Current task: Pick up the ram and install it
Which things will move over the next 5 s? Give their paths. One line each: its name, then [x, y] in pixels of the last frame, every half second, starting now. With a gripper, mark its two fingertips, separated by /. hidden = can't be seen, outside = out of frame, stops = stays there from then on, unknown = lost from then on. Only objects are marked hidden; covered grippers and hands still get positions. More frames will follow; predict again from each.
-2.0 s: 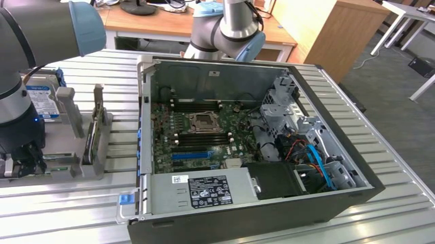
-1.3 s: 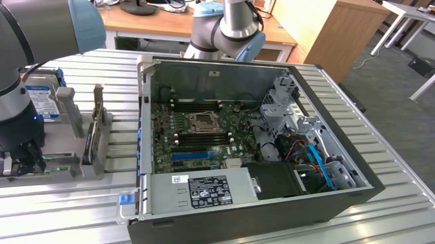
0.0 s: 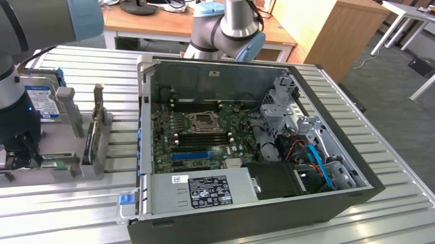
green RAM stick: [32, 167] [31, 164] [30, 161] [29, 158] [28, 155] [27, 151] [26, 148] [25, 144] [24, 141] [24, 137] [23, 133]
black robot gripper: [37, 166]/[38, 163] [35, 163]/[36, 160] [33, 160]/[34, 157] [31, 157]/[31, 154] [28, 154]/[29, 150] [26, 150]/[26, 147] [23, 147]/[24, 144] [20, 144]/[22, 140] [18, 140]/[19, 137] [15, 136]/[16, 133] [12, 132]/[13, 128]

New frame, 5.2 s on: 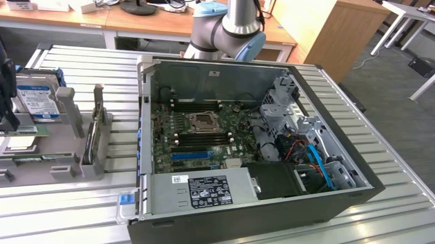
green RAM stick: [22, 131] [21, 127] [20, 122] [19, 118] [18, 114] [17, 109] [16, 105] [16, 101] stops
black robot gripper: [10, 130]/[12, 127] [7, 126]/[9, 122] [4, 121]/[7, 118] [2, 117]/[4, 113] [1, 112]/[2, 109] [0, 109]/[1, 106] outside outside outside outside outside

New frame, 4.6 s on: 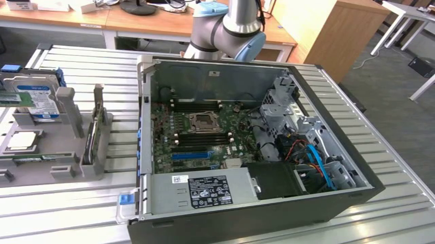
green RAM stick: [15, 100] [19, 99] [24, 99] [28, 99] [32, 99] [37, 99] [42, 99] [49, 98] [60, 98] [73, 98] [86, 98]
black robot gripper: outside outside outside outside [33, 98]/[35, 94] [40, 98]/[42, 94] [51, 98]/[53, 94] [63, 98]/[64, 94] [74, 98]/[76, 94] [88, 98]/[89, 94] [101, 98]/[102, 94]

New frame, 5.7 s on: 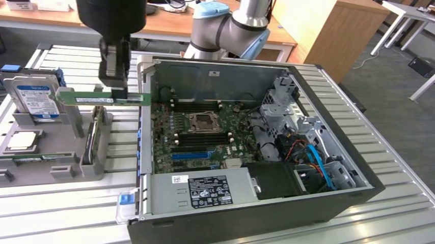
green RAM stick: [105, 98] [120, 98] [134, 98] [148, 98] [164, 98] [176, 98] [187, 98] [199, 99] [203, 97] [205, 94] [207, 91]
black robot gripper: [120, 98]/[120, 94] [134, 98]/[134, 94] [148, 98]/[148, 94] [162, 98]/[162, 94] [177, 98]/[177, 94] [190, 98]/[190, 94] [201, 98]/[201, 94] [214, 98]/[213, 94] [218, 95]/[217, 92] [219, 93]/[219, 90] [221, 90]/[220, 87]

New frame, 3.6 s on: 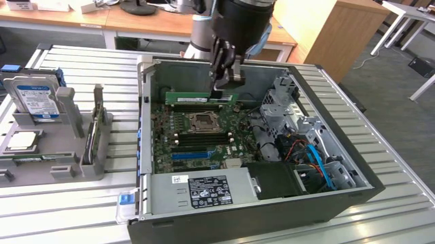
green RAM stick: [201, 99] [203, 96] [205, 93] [207, 90] [210, 87] [210, 86] [209, 85] [208, 86] [208, 89] [207, 92] [208, 94]
black robot gripper: [216, 98]/[215, 94] [218, 95]/[217, 92] [220, 92]/[219, 89] [221, 89]/[221, 86] [223, 87]/[223, 84] [223, 85]/[222, 83] [222, 84]/[222, 82] [222, 85]/[221, 83] [221, 88]/[220, 85] [220, 92]/[219, 89] [221, 93]/[220, 91]

